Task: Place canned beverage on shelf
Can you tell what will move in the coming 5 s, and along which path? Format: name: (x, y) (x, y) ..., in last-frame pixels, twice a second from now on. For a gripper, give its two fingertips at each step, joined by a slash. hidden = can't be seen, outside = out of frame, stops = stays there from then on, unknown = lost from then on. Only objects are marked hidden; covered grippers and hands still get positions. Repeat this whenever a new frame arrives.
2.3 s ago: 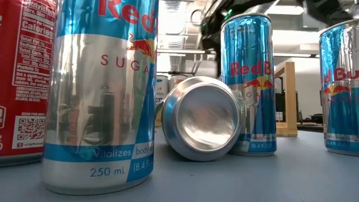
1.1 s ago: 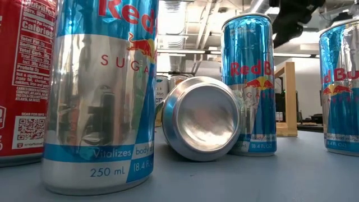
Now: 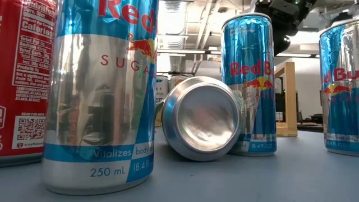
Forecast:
red Coca-Cola can: hidden hidden (141, 101) (148, 101) (154, 102) stops
robot's left gripper: (108, 70)/(95, 65) (129, 57)/(113, 51) (146, 38)/(128, 32) (163, 63)/(144, 57) (170, 68)/(151, 65) (170, 64)/(148, 62) (155, 32)/(130, 23) outside outside stops
robot's right gripper: (256, 53)/(258, 62) (247, 46)/(249, 56) (237, 35)/(240, 48) (235, 32)/(237, 46) (236, 33)/(239, 47) (234, 34)/(235, 47) (205, 32)/(198, 39) (174, 53)/(161, 55) (171, 73)/(154, 74) (162, 70)/(148, 74) (161, 69)/(150, 75)

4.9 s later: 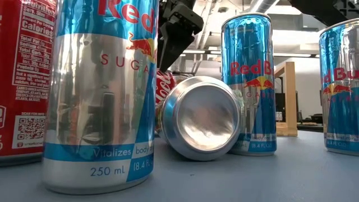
red Coca-Cola can: (155, 103) (156, 103) (156, 103) (156, 103) (156, 103) (156, 103) (158, 101) (165, 91) (192, 72) hidden hidden
robot's right gripper: (161, 69)/(150, 75) (164, 90)/(152, 93) (164, 90)/(152, 92) (168, 89)/(155, 93) (166, 73)/(154, 80) (162, 77)/(150, 82) (162, 78)/(154, 81) (166, 66)/(160, 72) (191, 51)/(189, 57) (204, 76)/(204, 78) (202, 87)/(203, 88)

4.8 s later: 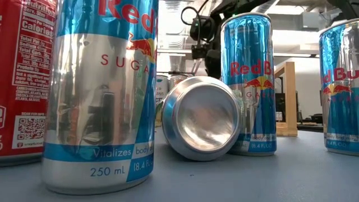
robot's right gripper: (206, 88)/(206, 90) (202, 91)/(202, 92) (199, 92)/(200, 93) (198, 91)/(199, 93) (197, 91)/(198, 92) (196, 89)/(198, 90) (197, 80)/(198, 82) (217, 46)/(214, 55) outside outside outside

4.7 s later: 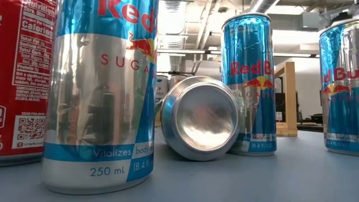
red Coca-Cola can: (12, 70) (12, 70) (12, 70) (13, 70) (14, 70) (16, 70) hidden hidden hidden (189, 39) (194, 60)
blue and silver Red Bull can: (103, 79) (103, 79) (103, 79) (103, 79) (103, 79) (103, 79) (106, 79) (109, 79) stops
robot's right gripper: outside outside outside outside/(53, 5) outside/(50, 30) outside/(53, 31) outside/(73, 22) (103, 10)/(117, 27) (144, 3)/(148, 16) (177, 1)/(179, 14) (192, 57)/(194, 63)

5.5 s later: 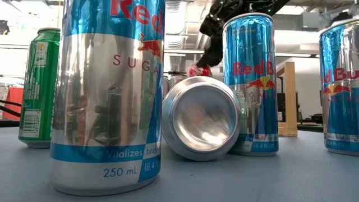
red Coca-Cola can: (200, 85) (205, 92) (204, 91) hidden hidden hidden hidden hidden hidden hidden hidden
robot's right gripper: (196, 64)/(194, 68) (203, 70)/(199, 74) (202, 71)/(198, 74) (194, 83)/(191, 85) (195, 84)/(193, 87) (195, 85)/(193, 86) (197, 76)/(194, 78) (212, 76)/(209, 81) (205, 92)/(205, 93) (196, 109)/(197, 110) (194, 101)/(195, 101)

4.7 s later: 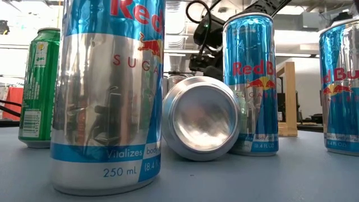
robot's left gripper: outside outside outside (201, 52)/(200, 50) (201, 89)/(201, 89) (200, 87)/(200, 87) (196, 78)/(196, 78) (198, 86)/(198, 86) (194, 90)/(194, 90) (202, 91)/(202, 91) (198, 98)/(198, 98)
robot's right gripper: (196, 112)/(197, 112) (191, 99)/(192, 99) (198, 19)/(199, 24) outside outside (250, 8)/(251, 9) (250, 8)/(251, 9) (252, 6)/(253, 8) (254, 6)/(254, 8) stops

